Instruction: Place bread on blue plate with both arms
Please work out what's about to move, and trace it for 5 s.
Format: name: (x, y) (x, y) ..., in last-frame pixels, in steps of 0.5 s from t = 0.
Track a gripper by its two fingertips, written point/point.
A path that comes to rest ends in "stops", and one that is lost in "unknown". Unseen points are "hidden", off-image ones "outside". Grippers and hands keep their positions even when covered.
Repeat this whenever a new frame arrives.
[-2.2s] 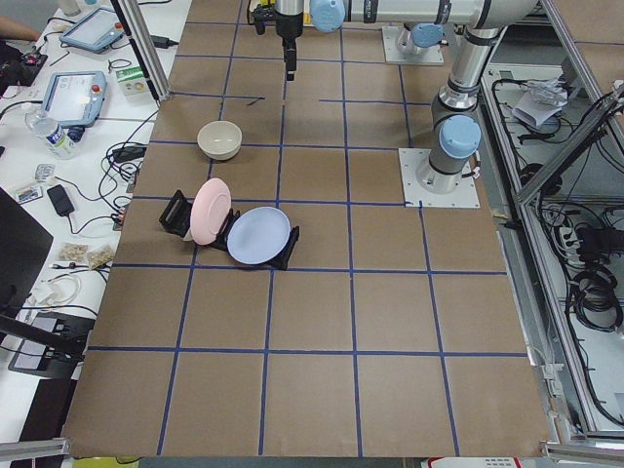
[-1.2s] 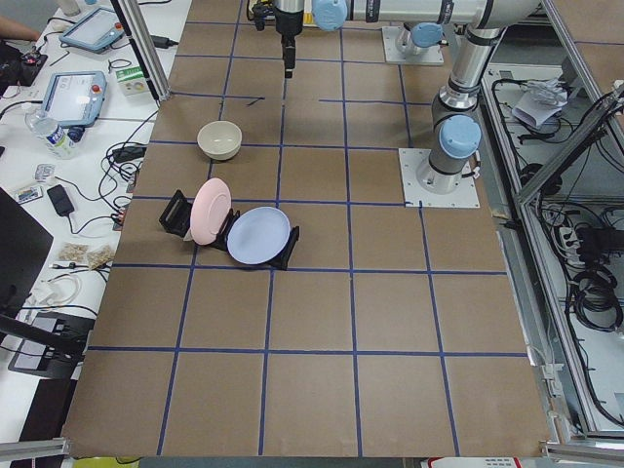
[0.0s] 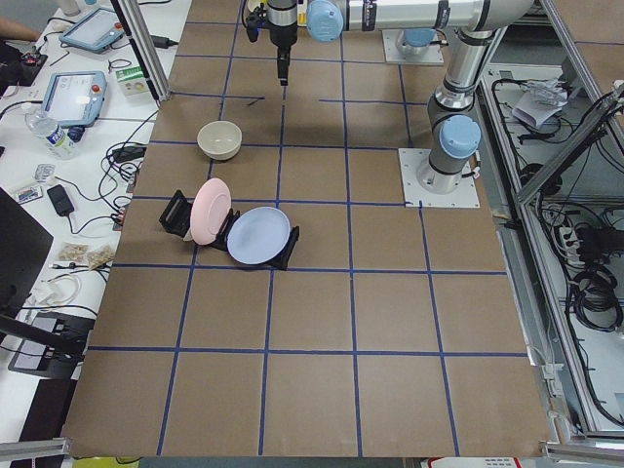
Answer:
blue plate: (258, 235) (258, 235) (258, 235) (258, 235) (258, 235) (258, 235) (260, 234) (262, 232) (265, 230) (272, 197) (278, 163)
yellow ridged bread: (313, 19) (313, 19) (313, 19) (313, 19) (313, 19) (313, 19) (313, 19) (313, 19) (313, 19) (309, 11) (305, 3)
robot's left gripper: (285, 86)/(287, 67) (283, 130)/(276, 107) (289, 179)/(277, 155) (295, 213)/(281, 189) (299, 246)/(283, 224) (288, 270)/(271, 248) (282, 270)/(268, 251) (278, 257)/(276, 254) (281, 250)/(281, 250) (289, 233)/(289, 233) (289, 189)/(289, 189)
robot's right gripper: (302, 7)/outside (307, 20)/(305, 8) (311, 23)/(309, 11) (314, 19)/(312, 7) (316, 22)/(314, 11) (318, 24)/(315, 13) (318, 26)/(314, 15) (317, 26)/(313, 15) (315, 26)/(313, 18) (311, 18)/(311, 17) (307, 8)/(307, 6)

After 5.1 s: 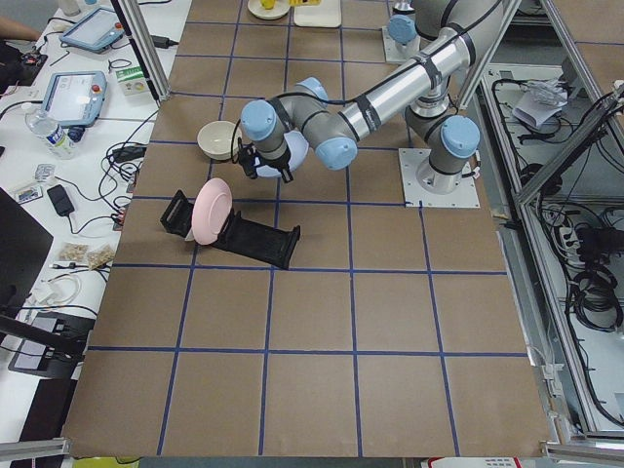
blue plate: (280, 154) (278, 129) (276, 103) (275, 91) stops
yellow ridged bread: (304, 1) (296, 2) (287, 3) (282, 16) (280, 41) (278, 66) (279, 78) (280, 83) stops
robot's left gripper: (287, 173)/(287, 173) (279, 122)/(279, 122) (279, 110)/(279, 110) (278, 107)/(277, 104) (271, 106)/(267, 88) (282, 87)/(281, 70) (291, 76)/(290, 58) (285, 69)/(284, 49) stops
robot's right gripper: (306, 5)/(305, 3) outside (292, 2)/(292, 1) (289, 21)/(289, 19) (286, 48)/(287, 47) (280, 75)/(280, 73) (280, 85)/(280, 84) (281, 90)/(282, 85) (276, 85)/(278, 73) (267, 43)/(267, 29) outside

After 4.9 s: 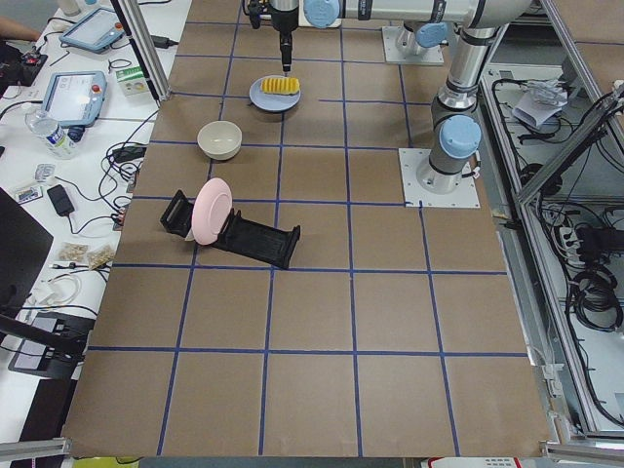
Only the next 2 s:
robot's right gripper: (278, 8)/outside outside stops

